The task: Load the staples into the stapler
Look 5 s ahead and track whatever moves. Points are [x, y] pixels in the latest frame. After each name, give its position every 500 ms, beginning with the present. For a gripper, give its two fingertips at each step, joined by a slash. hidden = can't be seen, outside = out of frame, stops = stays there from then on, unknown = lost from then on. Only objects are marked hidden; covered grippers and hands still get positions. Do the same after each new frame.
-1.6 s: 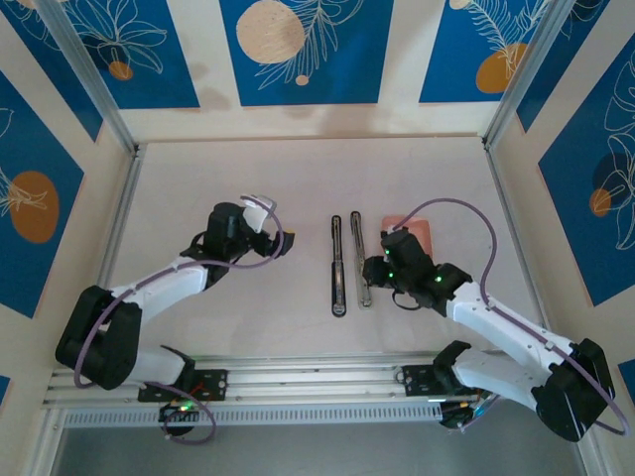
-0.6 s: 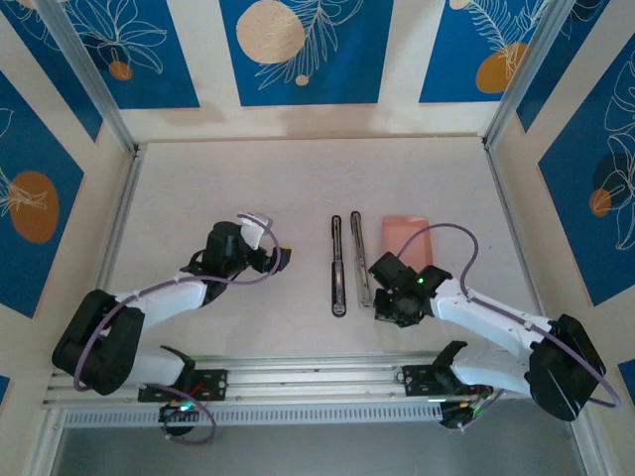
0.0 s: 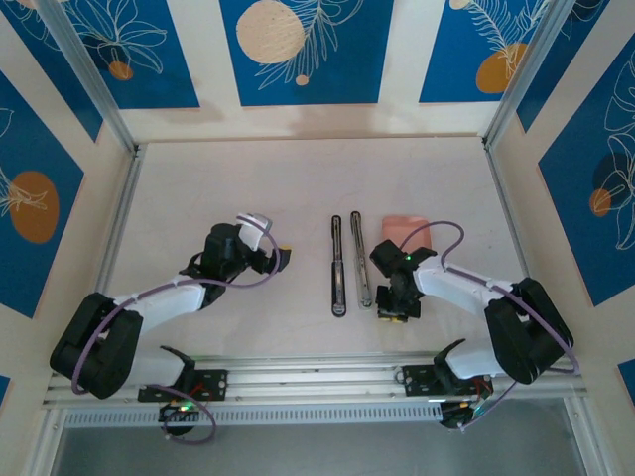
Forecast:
robot's right gripper: [387, 317]/[393, 318] [382, 314]/[394, 316] [386, 315]/[395, 317] [387, 317]/[395, 319] [388, 318]/[393, 319] [381, 305]/[386, 306] [358, 291]/[364, 291] [341, 292]/[346, 291] [340, 295]/[345, 294] stops

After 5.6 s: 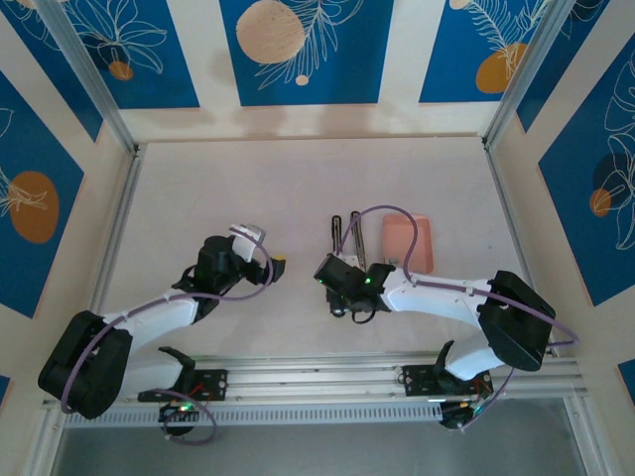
robot's right gripper: [338, 297]/[342, 297] [337, 299]/[342, 298] [337, 299]/[343, 299] [334, 300]/[344, 299] [334, 295]/[344, 294] [340, 299]/[348, 298] [340, 301]/[347, 301] [340, 300]/[349, 300] [335, 250]/[355, 252] [332, 236]/[351, 237] [329, 236]/[342, 237]

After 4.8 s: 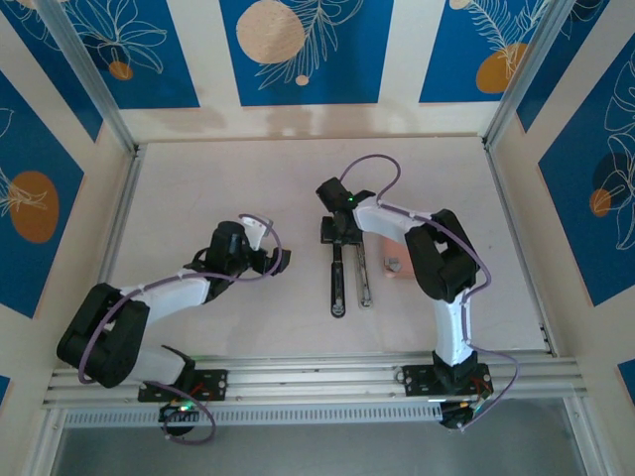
black stapler: [338, 267] [337, 267] [335, 269] [333, 278] [330, 287] [326, 296] [321, 301] [317, 307] [314, 310] stops
robot's left gripper: [259, 238]/[287, 251] [258, 237]/[286, 249] [249, 236]/[279, 244] [245, 230]/[273, 237] [259, 224]/[278, 242] [272, 240]/[279, 267] [273, 262]/[274, 290] [273, 276]/[272, 298] [274, 282]/[273, 300] [274, 289]/[274, 299] [273, 291]/[272, 299]
robot's right gripper: [329, 238]/[345, 238] [328, 235]/[338, 235] [325, 236]/[331, 235] [312, 248]/[318, 246] [301, 264]/[305, 260] [295, 286]/[297, 280] [290, 300]/[291, 293] [284, 301]/[285, 294] [280, 302]/[281, 295] stops

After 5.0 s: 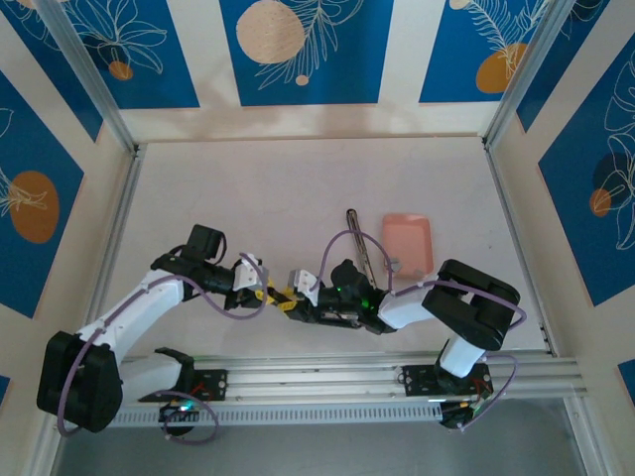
black stapler: [312, 309] [292, 303] [278, 296] [273, 291] [273, 291] [274, 291] [274, 290] [273, 290] [272, 290] [270, 291] [267, 293]
robot's left gripper: [273, 291]/[272, 299] [259, 284]/[259, 292] [248, 277]/[248, 285] [246, 274]/[245, 282] [244, 273]/[243, 281] [244, 273]/[243, 281] [244, 273]/[244, 281] [248, 270]/[248, 278] [255, 267]/[255, 275] [259, 268]/[259, 276] [262, 270]/[263, 278]
robot's right gripper: [279, 304]/[282, 293] [279, 285]/[290, 267] [309, 269]/[322, 272] [304, 281]/[318, 285] [303, 289]/[315, 293] [302, 290]/[312, 293] [300, 290]/[307, 293] [297, 290]/[304, 292] [293, 288]/[300, 290] [290, 289]/[297, 291] [287, 288]/[293, 290]

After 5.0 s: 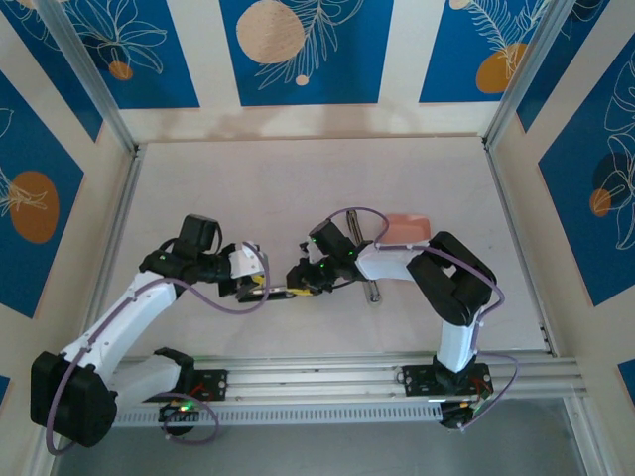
black stapler: [267, 293] [262, 294] [259, 295] [259, 295] [255, 296] [253, 295] [251, 295] [251, 294] [251, 294] [250, 291] [242, 277]
robot's left gripper: [262, 270]/[263, 277] [268, 272]/[269, 278] [270, 271]/[272, 278] [274, 271]/[275, 278] [275, 273]/[276, 280] [276, 276]/[277, 282] [276, 279]/[277, 284] [278, 279]/[279, 285] [279, 281]/[280, 287] [280, 282]/[280, 287] [271, 249]/[275, 253]
robot's right gripper: [286, 288]/[293, 290] [280, 287]/[286, 289] [277, 287]/[283, 289] [277, 285]/[283, 288] [283, 284]/[291, 289] [293, 275]/[301, 280] stops

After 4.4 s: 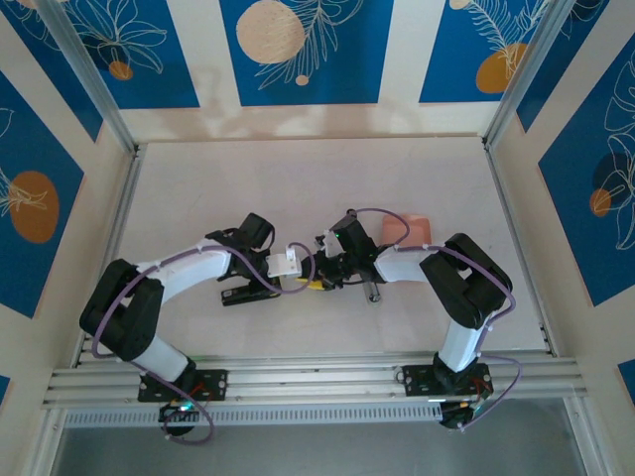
black stapler: [251, 294] [244, 280] [236, 266] [228, 260] stops
light grey stapler: [364, 258] [364, 258] [364, 258] [364, 258] [364, 258] [364, 258] [364, 258] [364, 258] [363, 259] [359, 263] [337, 283]
robot's left gripper: [280, 282]/[280, 288] [273, 258]/[277, 263] [250, 228]/[256, 230] [225, 231]/[231, 231] [220, 233]/[232, 233] [213, 209]/[242, 208] [240, 235]/[261, 234] [242, 238]/[263, 238] [242, 237]/[263, 238] [242, 236]/[262, 238] [249, 229]/[263, 248]
robot's right gripper: [295, 277]/[303, 282] [296, 276]/[305, 281] [297, 274]/[305, 278] [297, 273]/[305, 278] [297, 273]/[306, 278] [301, 263]/[312, 266] [341, 223]/[361, 220] [347, 224]/[367, 218] [347, 227]/[360, 223] [339, 231]/[346, 228] [306, 254]/[310, 249]

